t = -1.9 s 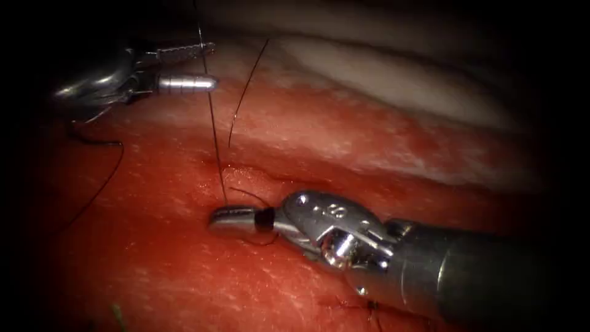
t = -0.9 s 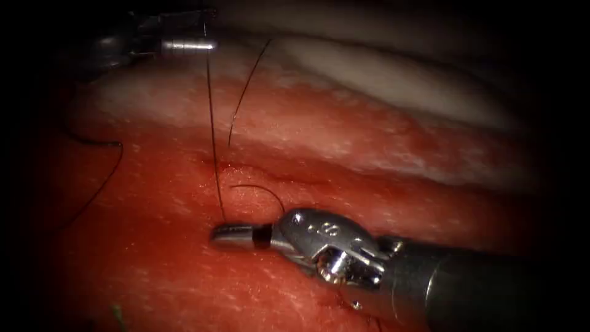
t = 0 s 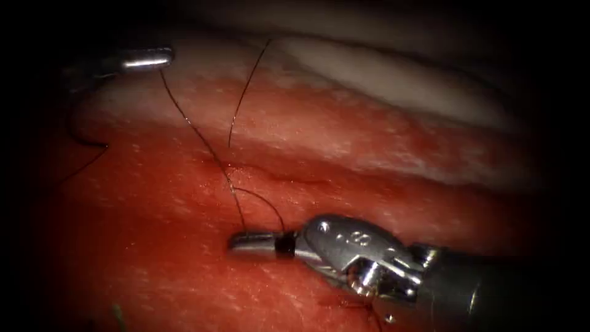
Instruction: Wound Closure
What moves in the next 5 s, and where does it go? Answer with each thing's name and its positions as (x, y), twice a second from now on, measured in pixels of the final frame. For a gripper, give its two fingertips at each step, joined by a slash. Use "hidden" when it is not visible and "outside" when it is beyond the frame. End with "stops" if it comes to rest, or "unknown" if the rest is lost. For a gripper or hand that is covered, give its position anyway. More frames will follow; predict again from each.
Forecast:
black suture thread: (205, 143) (162, 175) (205, 152) (248, 129) (256, 125) (241, 135) (226, 144) (226, 139) (236, 124) stops
curved suture needle: (78, 118) (78, 118) (78, 118) (78, 118) (81, 118) (87, 119) (92, 120) (94, 127) (94, 138) (94, 145) (94, 152)
left gripper: (172, 51)/(172, 59) (161, 69)/(161, 78) (190, 69)/(190, 78) (218, 68)/(218, 77) (224, 83)/(224, 91) (214, 108)/(214, 116) (205, 132)/(205, 141) (220, 107)/(220, 116) (253, 48)/(252, 56) (248, 72)/(247, 79) (242, 96)/(242, 102)
right gripper: (230, 238)/(228, 247) (246, 195)/(243, 252) (222, 174)/(219, 210) (197, 153)/(194, 169) (195, 135)/(188, 150) (207, 118)/(194, 146) (220, 101)/(200, 143) (218, 103)/(197, 150) (206, 119)/(188, 164) (201, 117)/(181, 165) (195, 114)/(174, 166)

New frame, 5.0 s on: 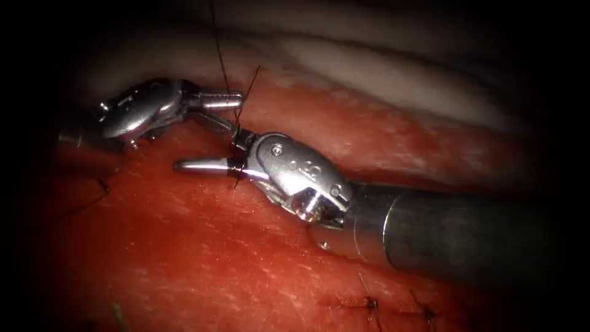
black suture thread: (235, 120) (224, 134) (212, 148) (219, 133) (225, 118) (226, 115) (226, 115) (226, 117) (226, 121) (226, 124) (228, 130)
curved suture needle: (94, 152) (98, 138) (101, 124) (95, 135) (89, 145) (88, 138) (88, 127) (87, 118) (85, 114) stops
left gripper: (242, 96)/(242, 102) (224, 122)/(224, 130) (206, 148)/(205, 158) (220, 130)/(219, 138) (234, 111)/(234, 119) (231, 101)/(231, 109) (224, 92)/(224, 100) (219, 88)/(219, 95) outside outside outside
right gripper: (195, 114)/(174, 166) (219, 104)/(196, 141) (243, 93)/(218, 116) (238, 97)/(220, 112) (232, 101)/(222, 108) (226, 102)/(219, 108) (220, 103)/(215, 108) (216, 117)/(212, 123) (213, 151)/(209, 157) (211, 184)/(206, 192) (202, 211)/(197, 218)

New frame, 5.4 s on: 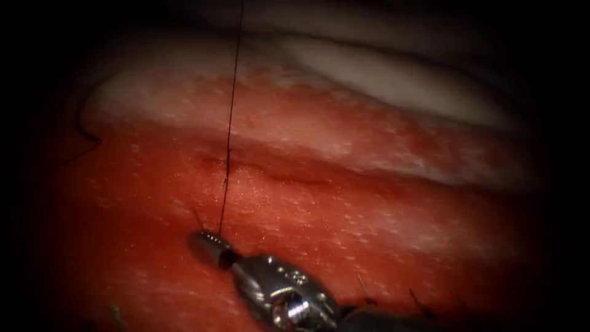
black suture thread: (230, 134) (230, 134) (227, 138) (225, 148) (216, 147) (203, 147) (202, 160) (204, 153) (217, 159) (216, 166) (212, 167)
curved suture needle: (84, 110) (84, 110) (84, 110) (84, 110) (84, 110) (85, 108) (88, 103) (85, 99) (84, 91) (72, 104) (71, 106)
left gripper: outside outside outside outside (168, 31)/(168, 39) (160, 72)/(160, 82) (151, 121)/(152, 130) (153, 148)/(155, 157) (172, 148)/(173, 157) (185, 152)/(186, 162) (189, 161)/(190, 171)
right gripper: (195, 232)/(189, 240) (189, 255)/(182, 264) (185, 261)/(159, 281) (181, 233)/(152, 275) (179, 160)/(167, 180) (130, 132)/(125, 139) (140, 110)/(136, 117) (151, 96)/(147, 105) (168, 119)/(164, 132) (178, 140)/(175, 169) (186, 168)/(194, 199)

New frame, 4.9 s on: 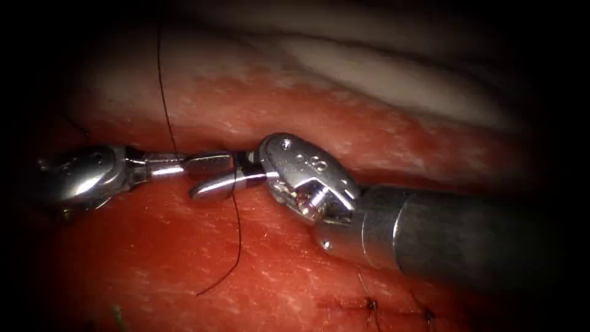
black suture thread: (212, 166) (212, 173) (212, 179) (212, 180) (204, 177) (184, 161) (183, 138) (194, 138) (202, 153) (213, 165) (219, 167)
curved suture needle: (70, 106) (73, 104) (78, 103) (81, 103) (80, 105) (85, 115) (84, 138) (73, 163) (60, 185) (48, 203) (43, 212)
left gripper: (187, 160)/(188, 170) (198, 169)/(198, 178) (205, 171)/(205, 180) (206, 174)/(206, 182) (200, 180)/(200, 189) (185, 225)/(185, 235) (163, 282)/(162, 292) outside outside outside outside
right gripper: (183, 163)/(191, 195) (196, 186)/(209, 214) (210, 220)/(233, 246) (220, 241)/(248, 263) (229, 249)/(245, 261) (235, 216)/(241, 222) (247, 153)/(252, 160) (248, 124)/(251, 132) (238, 120)/(239, 127) (235, 113)/(235, 121) (236, 105)/(236, 112)

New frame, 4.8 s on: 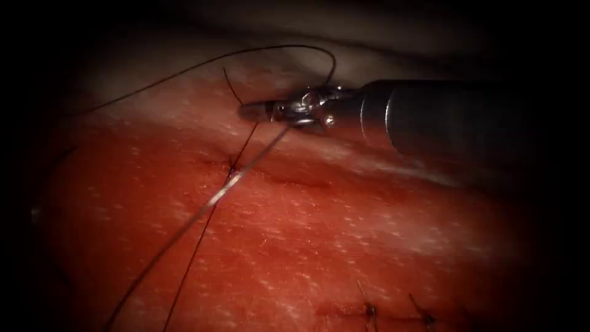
black suture thread: (221, 171) (217, 161) (212, 157) (265, 124) (281, 120) (275, 124) (256, 115) (249, 123) (256, 121) (265, 113) (266, 112)
curved suture needle: (42, 210) (44, 214) hidden (65, 194) (65, 194) (66, 194) (66, 194) (66, 201) (68, 201) (71, 198) (72, 197)
left gripper: outside outside (185, 159)/(185, 176) (248, 17)/(248, 27) (290, 6)/(290, 15) (294, 44)/(294, 53) (263, 93)/(261, 101) (234, 126)/(234, 134) (247, 114)/(247, 123) (266, 96)/(266, 105) (269, 94)/(269, 102)
right gripper: (240, 108)/(240, 115) (231, 100)/(230, 107) (311, 81)/(294, 113) (332, 93)/(310, 132) (319, 94)/(289, 128) (246, 100)/(241, 108) (240, 95)/(235, 101) (252, 101)/(246, 108) (278, 105)/(255, 113) (299, 94)/(279, 97) (289, 88)/(277, 92)

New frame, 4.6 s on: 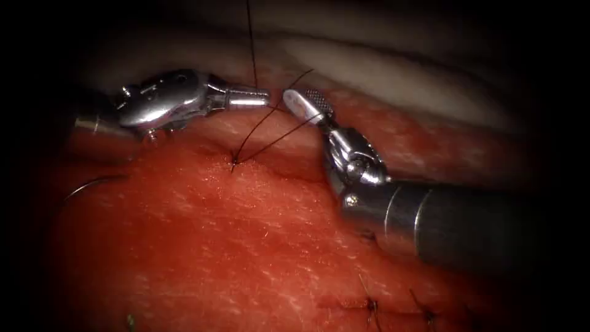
black suture thread: (267, 111) (266, 112) (259, 114) (234, 115) (228, 116) (227, 120) (227, 124) (227, 127) (228, 129) stops
curved suture needle: (72, 197) (72, 197) (72, 197) (75, 194) (80, 188) (82, 185) (85, 183) (85, 183) (85, 183) (85, 183) (89, 185)
left gripper: (269, 93)/(269, 101) (269, 94)/(269, 103) (260, 86)/(260, 94) (232, 38)/(231, 45) (224, 0)/(223, 3) outside outside outside outside outside outside
right gripper: (302, 91)/(285, 93) (286, 87)/(275, 91) (270, 90)/(265, 96) (235, 121)/(230, 128) (224, 160)/(220, 170) (221, 183)/(218, 192) (218, 205)/(216, 215) (213, 216)/(211, 226) (208, 227)/(206, 237) (250, 175)/(231, 212) (249, 128)/(222, 172)

